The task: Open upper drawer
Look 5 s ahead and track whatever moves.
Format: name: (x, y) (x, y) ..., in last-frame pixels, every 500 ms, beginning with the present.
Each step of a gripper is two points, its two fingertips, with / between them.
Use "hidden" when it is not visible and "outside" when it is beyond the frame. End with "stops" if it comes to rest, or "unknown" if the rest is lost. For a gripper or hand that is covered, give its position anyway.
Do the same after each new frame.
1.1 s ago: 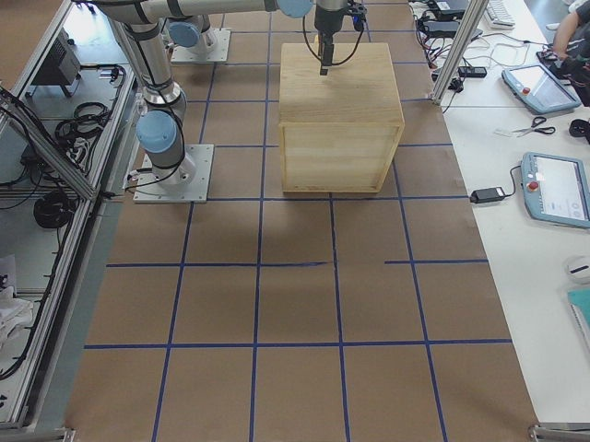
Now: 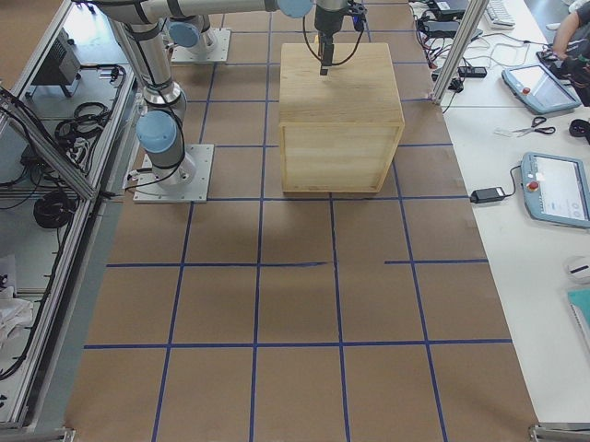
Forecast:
right gripper: (331, 30)/(331, 27) (332, 33)/(332, 29) (333, 40)/(333, 36) (334, 47)/(334, 43) (335, 54)/(335, 50) (335, 56)/(335, 52) stops

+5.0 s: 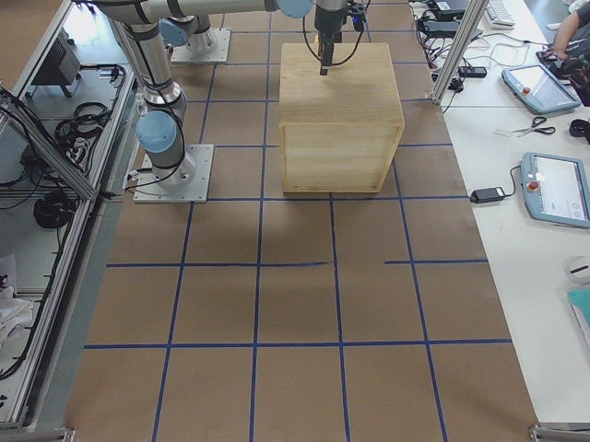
wooden upper drawer: hidden hidden (336, 69) (335, 67) (335, 63) (335, 59) (335, 55) (334, 52) stops
right gripper: (332, 59)/(332, 55) (332, 54)/(332, 50) (332, 48)/(332, 45) (332, 44)/(332, 40) (331, 40)/(331, 36) (331, 36)/(331, 33) (331, 33)/(331, 29) (331, 30)/(331, 27) (331, 27)/(331, 24) stops

